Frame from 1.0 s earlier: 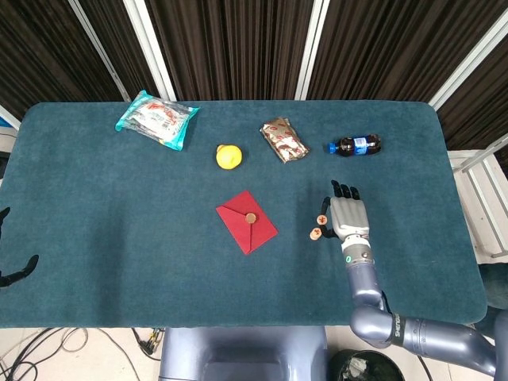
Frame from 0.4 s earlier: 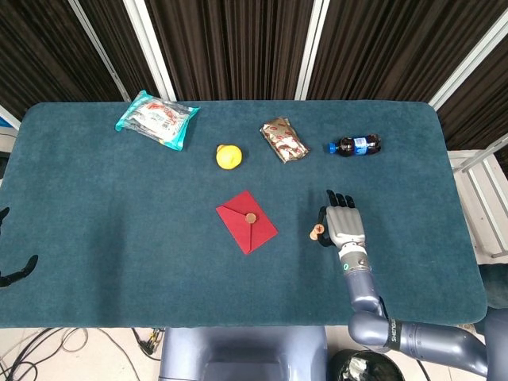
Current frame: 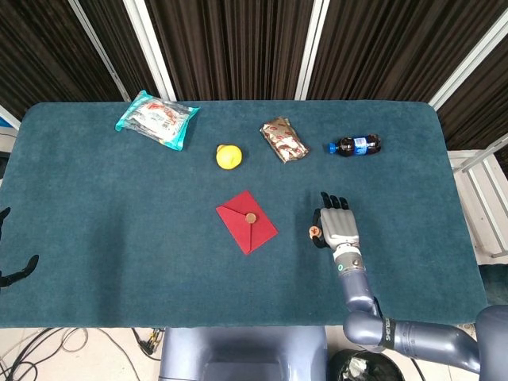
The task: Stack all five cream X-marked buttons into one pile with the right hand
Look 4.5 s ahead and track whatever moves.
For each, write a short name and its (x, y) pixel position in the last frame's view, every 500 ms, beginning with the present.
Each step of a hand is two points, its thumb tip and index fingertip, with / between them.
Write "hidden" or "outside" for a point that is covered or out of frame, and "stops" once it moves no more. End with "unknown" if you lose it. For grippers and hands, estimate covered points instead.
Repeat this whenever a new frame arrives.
right robot hand: (315, 237)/(315, 225) (317, 237)/(317, 225) (317, 237)/(317, 225) (317, 237)/(317, 225) (317, 237)/(317, 225) (312, 237)/(312, 223) (309, 235)/(309, 220) (309, 232)/(310, 218) (311, 231)/(311, 217) (302, 233)/(301, 207)

